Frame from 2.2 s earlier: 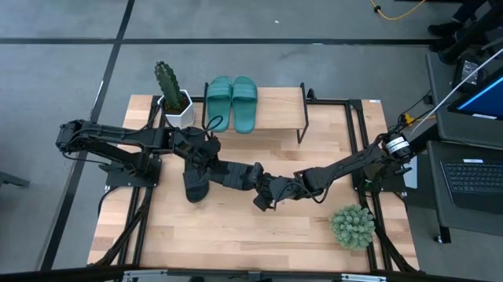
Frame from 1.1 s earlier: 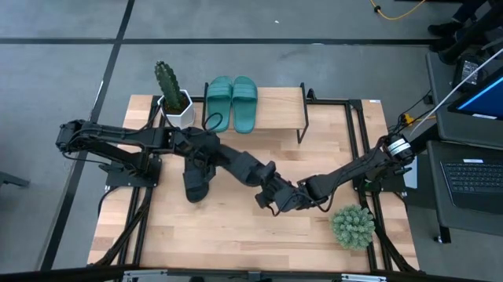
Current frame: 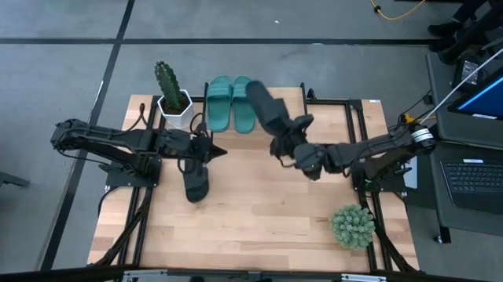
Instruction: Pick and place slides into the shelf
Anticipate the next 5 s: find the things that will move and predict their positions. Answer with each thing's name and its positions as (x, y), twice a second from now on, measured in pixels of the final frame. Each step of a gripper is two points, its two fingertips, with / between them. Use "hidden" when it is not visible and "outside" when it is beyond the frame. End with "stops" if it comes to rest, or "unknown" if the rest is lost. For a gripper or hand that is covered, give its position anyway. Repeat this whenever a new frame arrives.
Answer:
black slide sandal: (268, 109) (275, 106) (281, 103) (282, 100) (279, 102) (279, 101) (274, 98) (269, 98) stops
robot's left gripper: (227, 152)/(227, 152) (229, 149)/(229, 150) (226, 152)/(226, 152) (226, 157)/(226, 158) (225, 166)/(225, 166) stops
robot's right gripper: (279, 116)/(279, 115) (288, 101)/(288, 101) (289, 104)/(289, 104) (290, 102)/(290, 102) (286, 104)/(286, 103) (283, 99)/(283, 99) (278, 98)/(278, 98) (272, 102)/(272, 102) (271, 103)/(271, 103) (270, 104)/(270, 103) (274, 101)/(274, 101)

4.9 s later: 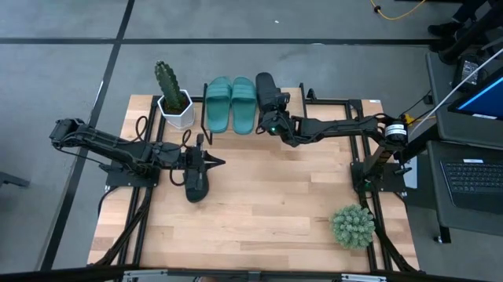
black slide sandal: (268, 99) (269, 102) (269, 108) (267, 109) stops
robot's right gripper: (272, 102)/(272, 102) (273, 104)/(273, 104) (273, 107)/(273, 107) (270, 114)/(270, 113) (266, 119)/(266, 119) (264, 120)/(264, 118) (262, 121)/(262, 118) (262, 121)/(262, 116) (262, 121)/(262, 116) (257, 116)/(258, 110) (277, 104)/(277, 104)

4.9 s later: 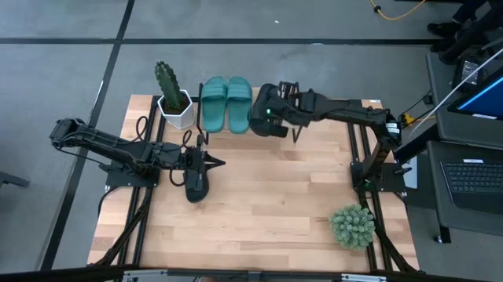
robot's left gripper: (226, 163)/(225, 163) (226, 163)/(226, 163) (226, 163)/(226, 163) (226, 163)/(226, 163) (226, 163)/(226, 163) (225, 163)/(225, 163) (218, 159)/(218, 159) (210, 160)/(210, 160) (207, 163)/(207, 163) (199, 160)/(199, 162) (195, 166)/(195, 174)
robot's right gripper: (275, 107)/(275, 106) (280, 101)/(280, 101) (277, 106)/(277, 106) (273, 105)/(273, 105) (277, 103)/(277, 103) (279, 89)/(279, 89) (279, 110)/(279, 110) (272, 150)/(272, 150) (263, 166)/(263, 166) (258, 172)/(258, 172) (257, 172)/(257, 172)

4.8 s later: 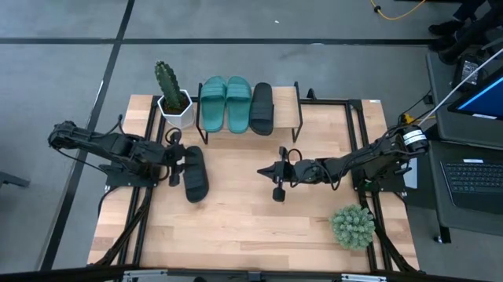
black slide sandal: (195, 174) (195, 174) (195, 174) (195, 174) (195, 176) (197, 179) (200, 184) (200, 184) (200, 184) (202, 185) (210, 180)
robot's left gripper: (198, 157)/(198, 164) (192, 166)/(193, 173) (193, 161)/(195, 168) (192, 169)/(194, 176) (191, 174)/(193, 181) (194, 177)/(196, 183) (198, 180)/(198, 181) (198, 178)/(199, 181) (197, 182)/(198, 186) (197, 186)/(198, 188) (204, 187)/(204, 187)

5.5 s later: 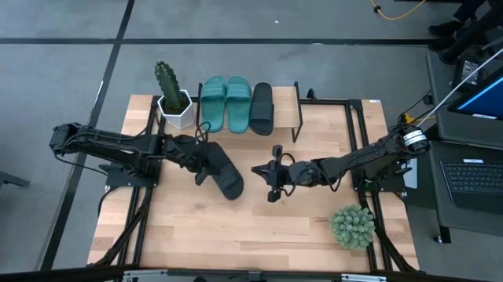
black slide sandal: (222, 171) (228, 160) (231, 159) (232, 159) (233, 158) (233, 160) (233, 160) (233, 168) (243, 157) (253, 146) (263, 135)
robot's left gripper: (220, 173)/(220, 173) (228, 162)/(228, 162) (231, 160)/(231, 160) (232, 162)/(232, 162) (232, 162)/(232, 162) (232, 164)/(232, 164) (232, 163)/(232, 163) (232, 163)/(232, 165) (230, 161)/(230, 165) (230, 164)/(230, 166) (230, 168)/(230, 168)
robot's right gripper: (251, 170)/(252, 169) (253, 178)/(253, 174) (246, 180)/(245, 176) (243, 174)/(242, 171) (245, 171)/(244, 168) (246, 167)/(246, 165) (246, 166)/(246, 165) (244, 169)/(244, 169) (251, 175)/(251, 175) (261, 161)/(261, 161) (268, 135)/(268, 135)

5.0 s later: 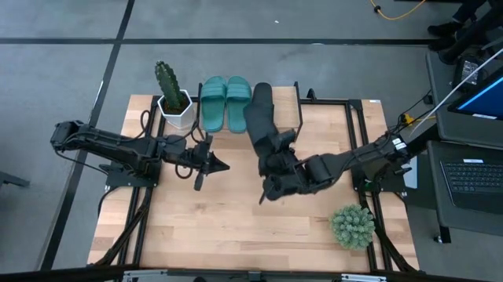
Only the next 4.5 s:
black slide sandal: (263, 135) (288, 108) (302, 103) (306, 101) (305, 101) (284, 105) (283, 98) (297, 96) (297, 100) (293, 102)
robot's left gripper: (230, 168)/(230, 168) (230, 165)/(230, 165) (230, 160)/(230, 160) (231, 159)/(231, 159) (231, 157)/(231, 157) stops
robot's right gripper: (268, 135)/(268, 135) (291, 104)/(291, 104) (308, 100)/(308, 100) (322, 96)/(322, 96) (312, 99)/(312, 99) (291, 105)/(291, 105) (290, 86)/(290, 86) (304, 94)/(304, 94) (300, 100)/(300, 100) (297, 102)/(297, 102)

